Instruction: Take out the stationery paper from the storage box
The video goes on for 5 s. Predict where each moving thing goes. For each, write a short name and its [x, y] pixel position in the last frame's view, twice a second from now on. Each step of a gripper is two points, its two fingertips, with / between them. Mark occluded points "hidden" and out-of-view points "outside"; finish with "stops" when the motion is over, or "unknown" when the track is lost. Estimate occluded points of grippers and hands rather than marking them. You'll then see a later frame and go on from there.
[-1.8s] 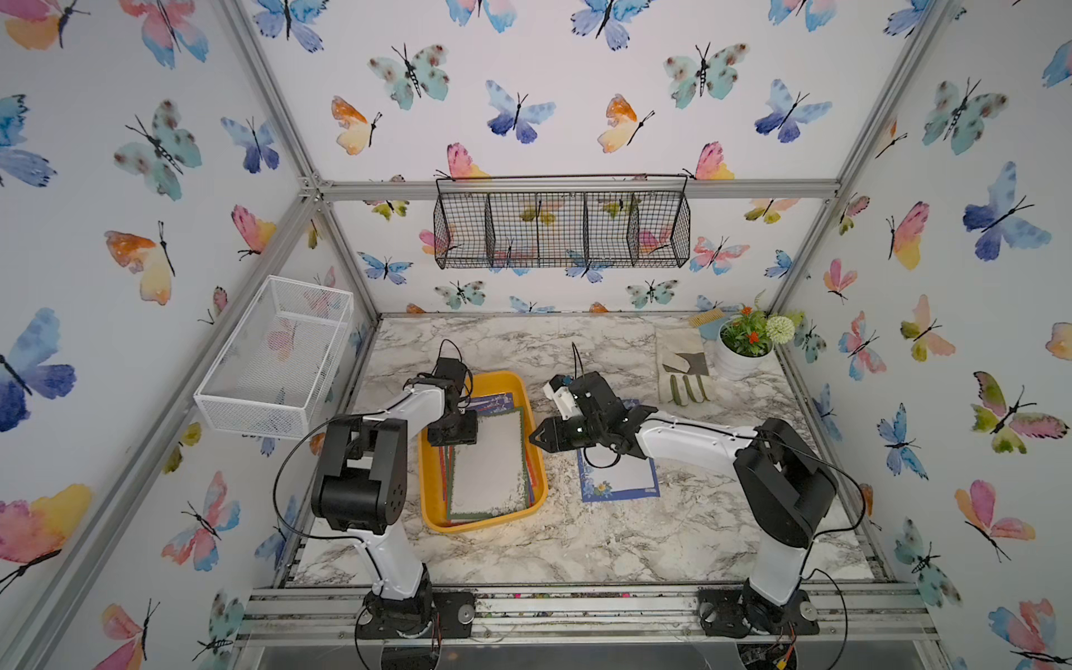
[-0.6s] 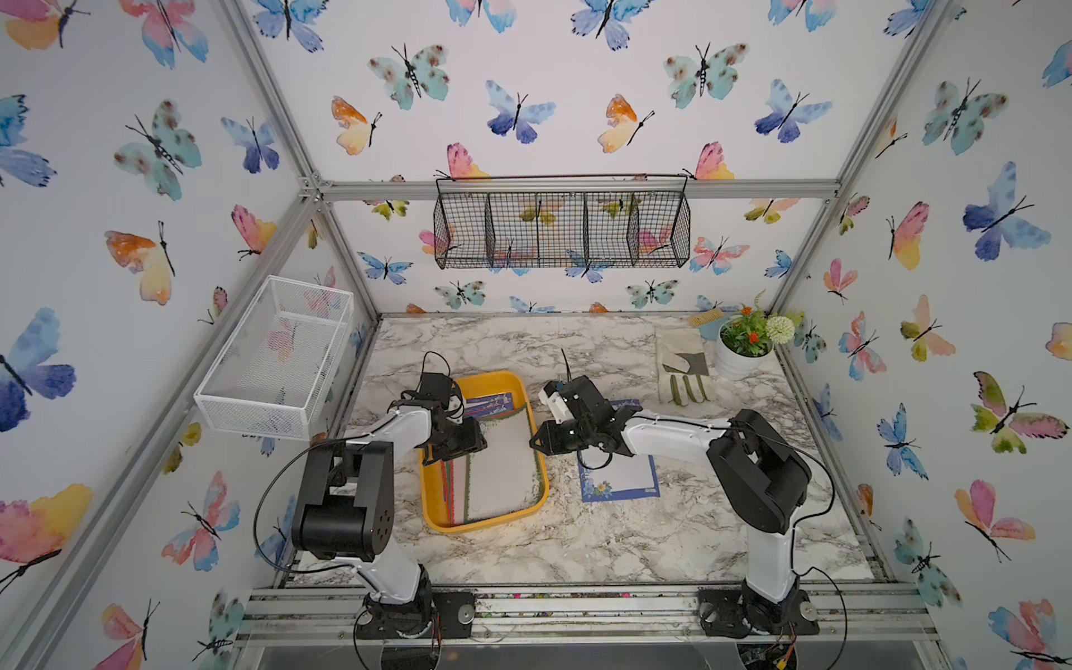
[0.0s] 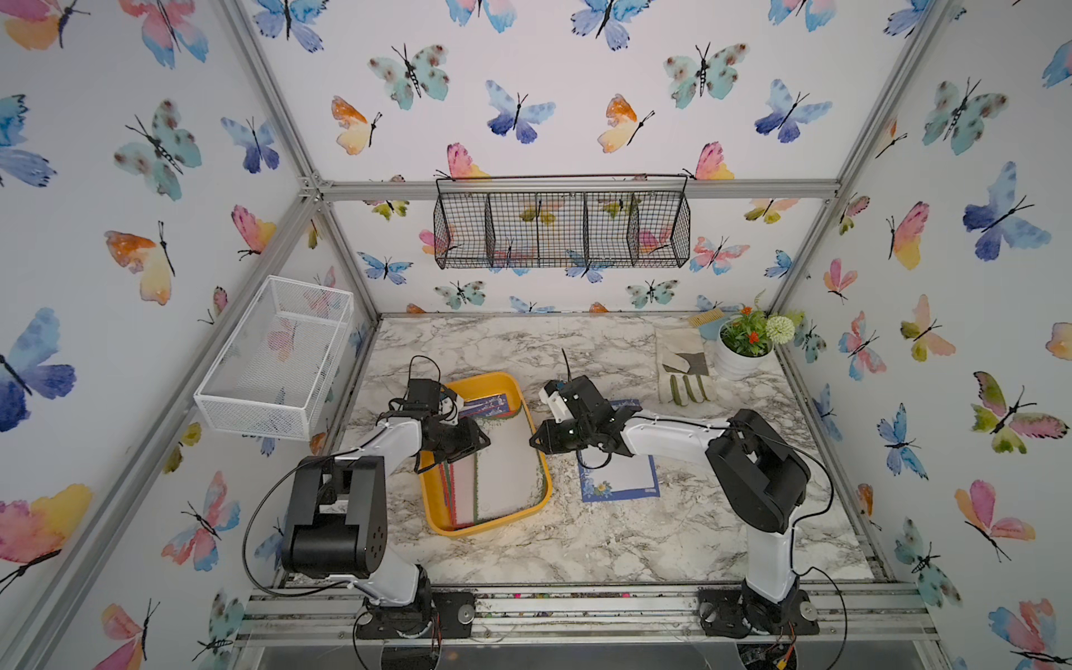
green-bordered stationery paper: [504, 462] [506, 462] [507, 462] [506, 462] [507, 462] [507, 462] [506, 461] [503, 456] [501, 456] [498, 442] [498, 408]
robot's left gripper: [476, 448]/[489, 442] [478, 439]/[488, 434] [484, 437]/[496, 430] [483, 442]/[496, 434] [485, 446]/[496, 440] [489, 445]/[492, 443] [486, 444]/[487, 443] [479, 440]/[479, 439] [473, 441]/[474, 440] [472, 431]/[473, 431] [485, 399]/[486, 399]
robot's right gripper: [527, 440]/[531, 440] [527, 440]/[531, 439] [524, 438]/[528, 438] [523, 439]/[527, 438] [523, 439]/[528, 439] [522, 439]/[529, 438] [522, 426]/[536, 424] [527, 415]/[543, 412] [530, 418]/[546, 415] [534, 417]/[548, 414] [546, 407]/[560, 399]

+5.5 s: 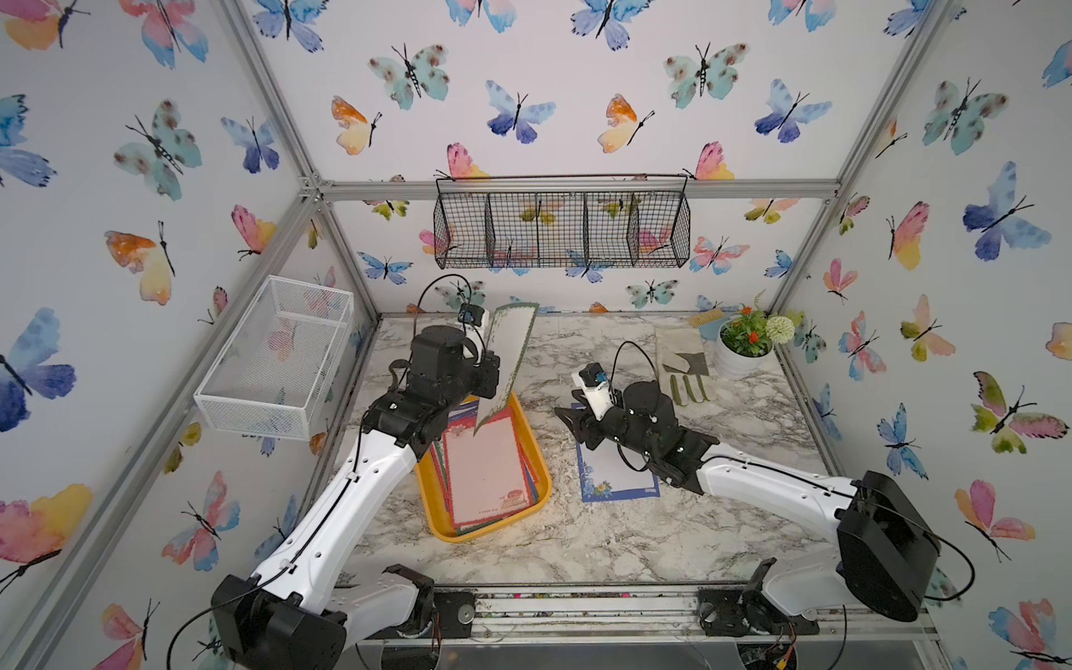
green-bordered stationery paper: [504, 362] [539, 323] [567, 314] [578, 325] [579, 328] [579, 328] [578, 328] [578, 328] [586, 352] [595, 405] [605, 422]
robot's left gripper: [491, 355]/[492, 355] [522, 316]/[522, 316] [531, 301]/[531, 301] [536, 314]/[537, 315] [538, 317]/[538, 318] [538, 317]/[538, 318] [538, 316]/[538, 316] [527, 305]/[542, 327] [479, 284]/[518, 315] [481, 293]/[524, 323] [483, 296]/[526, 326]
robot's right gripper: [556, 409]/[572, 394] [590, 374]/[619, 349] [630, 348]/[654, 316] [626, 344]/[636, 310] [613, 342]/[615, 312] [599, 347]/[600, 325] [598, 338]/[598, 334] [596, 337]/[596, 337] [605, 353]/[605, 352] [601, 408]/[601, 408] [614, 424]/[615, 424]

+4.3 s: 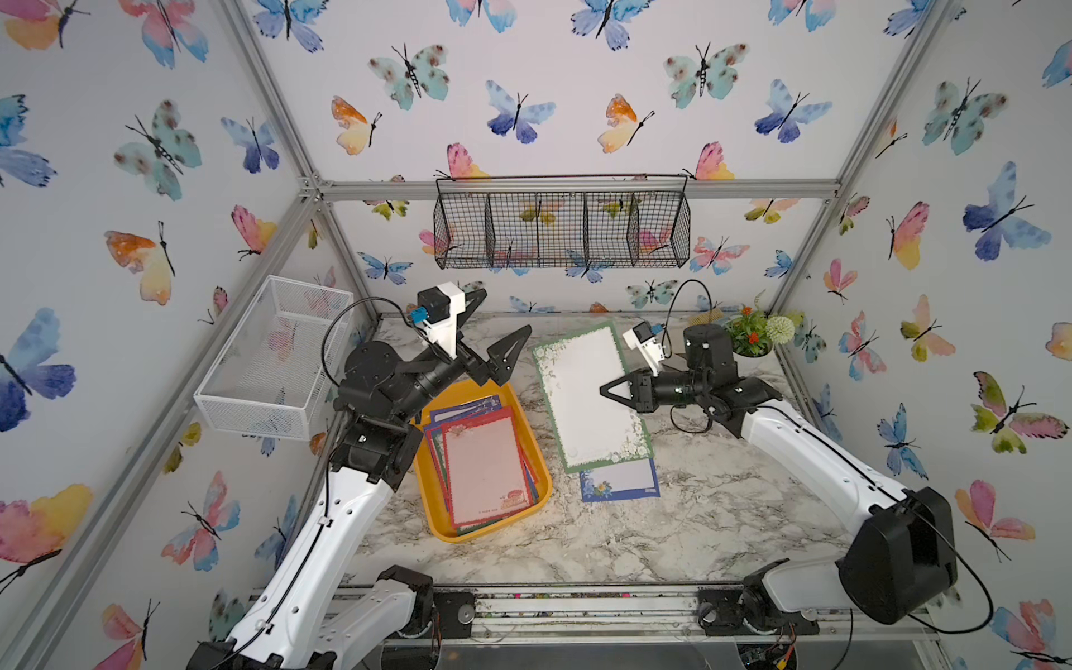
green-bordered stationery paper: [591, 399] [601, 416] [611, 432] [615, 438] [617, 443] [618, 447] stops
robot's left gripper: [483, 291]/[525, 323] [483, 296]/[526, 325] [485, 297]/[527, 326] [485, 297]/[527, 326] [484, 297]/[527, 326] [483, 296]/[526, 325] [483, 296]/[526, 325] [483, 296]/[526, 325] [483, 296]/[526, 325] [492, 300]/[534, 326] [484, 339]/[524, 351]
robot's right gripper: [603, 391]/[603, 391] [609, 422]/[610, 422] [617, 419]/[617, 419] [621, 425]/[621, 425] [625, 431]/[625, 431] [625, 433]/[627, 434] [623, 438]/[630, 442] [628, 434]/[639, 438] [645, 422]/[661, 426] [665, 399]/[684, 400] [676, 379]/[695, 379]

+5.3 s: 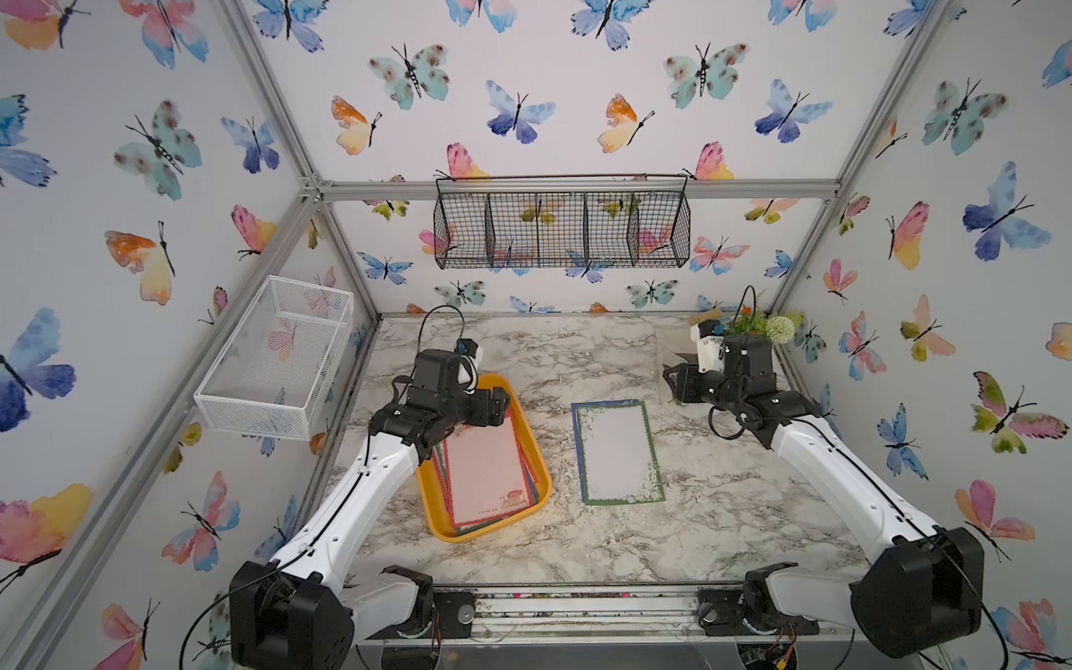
red-bordered stationery paper: [486, 466] [486, 466] [486, 466] [486, 466] [486, 466] [486, 466] [489, 465] [495, 462] [502, 461] stops
robot's left gripper: [470, 394]/[507, 398] [439, 425]/[468, 416] [439, 439]/[460, 431] [442, 449]/[460, 443] [443, 456]/[461, 450] [445, 460]/[462, 454] [448, 460]/[463, 455] [459, 452]/[472, 448] [470, 450]/[481, 445] [478, 443]/[488, 438] [480, 446]/[492, 439]
robot's right gripper: [664, 372]/[676, 372] [597, 404]/[603, 402] [544, 425]/[551, 423] [529, 428]/[536, 426] [528, 432]/[535, 430] [524, 431]/[532, 429] stops

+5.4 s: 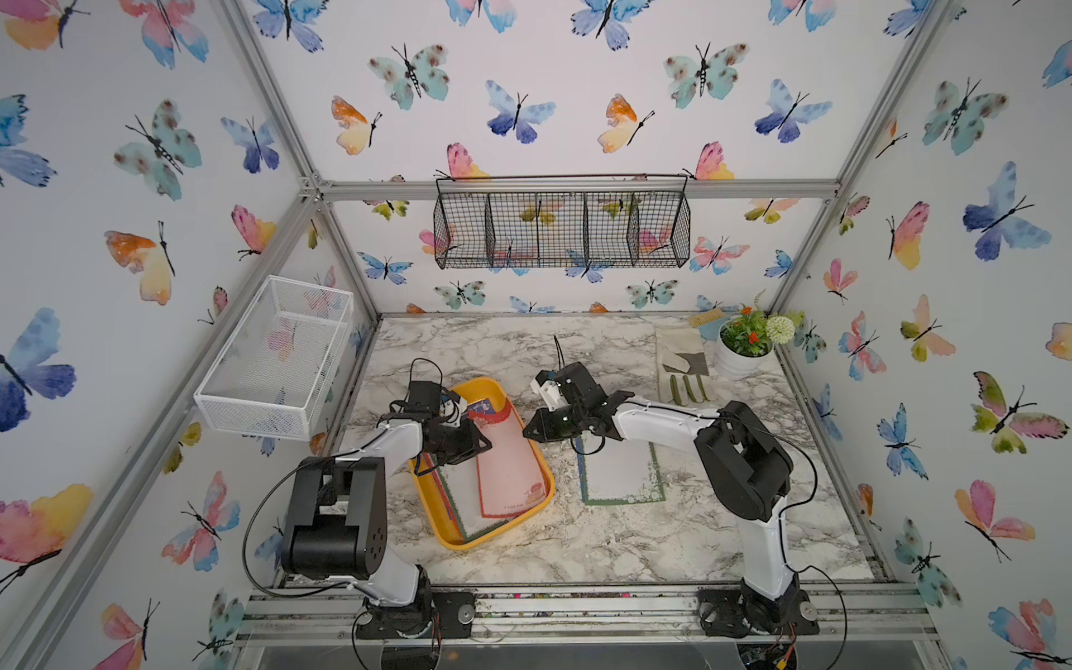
red-bordered stationery paper: [509, 461] [507, 459] [496, 435] [479, 400] [476, 390] [503, 361] [531, 332] [552, 310] [551, 316] stops
robot's left gripper: [483, 450]/[491, 445] [483, 446]/[484, 446] [469, 418]/[469, 418] [460, 387]/[461, 387] [458, 377]/[458, 376] [461, 351]/[462, 351] [498, 297]/[499, 297] [520, 310]/[521, 311] stops
robot's right gripper: [520, 431]/[523, 431] [522, 430]/[525, 430] [532, 430]/[534, 430] [538, 430]/[540, 430] [531, 425]/[540, 428] [538, 395]/[555, 396] [562, 365]/[595, 347] [599, 340]/[628, 310] [588, 354]/[601, 317] [583, 341]/[589, 312] [581, 332]/[581, 327]

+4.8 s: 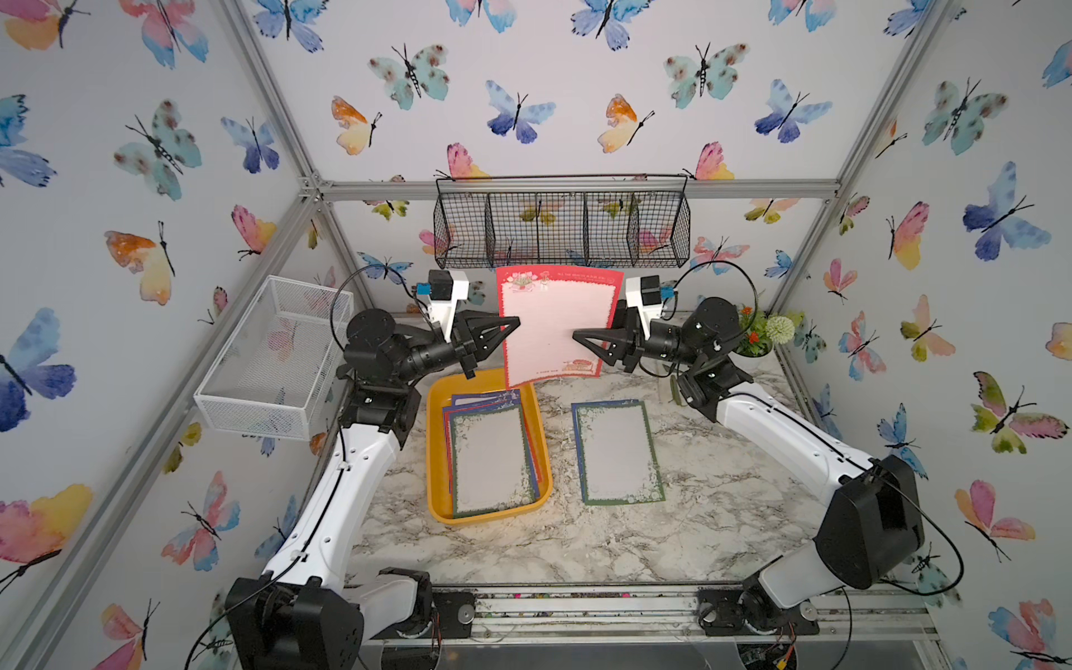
red-bordered stationery paper: [556, 322] [559, 320] [561, 318] [570, 351] [587, 389] [601, 409] [607, 412] [618, 422] [621, 435] [621, 444] [619, 448]
robot's left gripper: [515, 316]/[515, 316] [516, 316]/[516, 317] [501, 299]/[522, 326] [490, 294]/[520, 319] stops
robot's right gripper: [580, 340]/[582, 320] [582, 329]/[582, 328] [584, 327]/[584, 326] [592, 350]/[593, 350] [599, 391]/[600, 391] [612, 404]/[613, 403] [617, 405]/[617, 405] [627, 409]/[628, 409] [629, 426]/[629, 426] [628, 431]/[628, 431] [627, 434]/[628, 435]

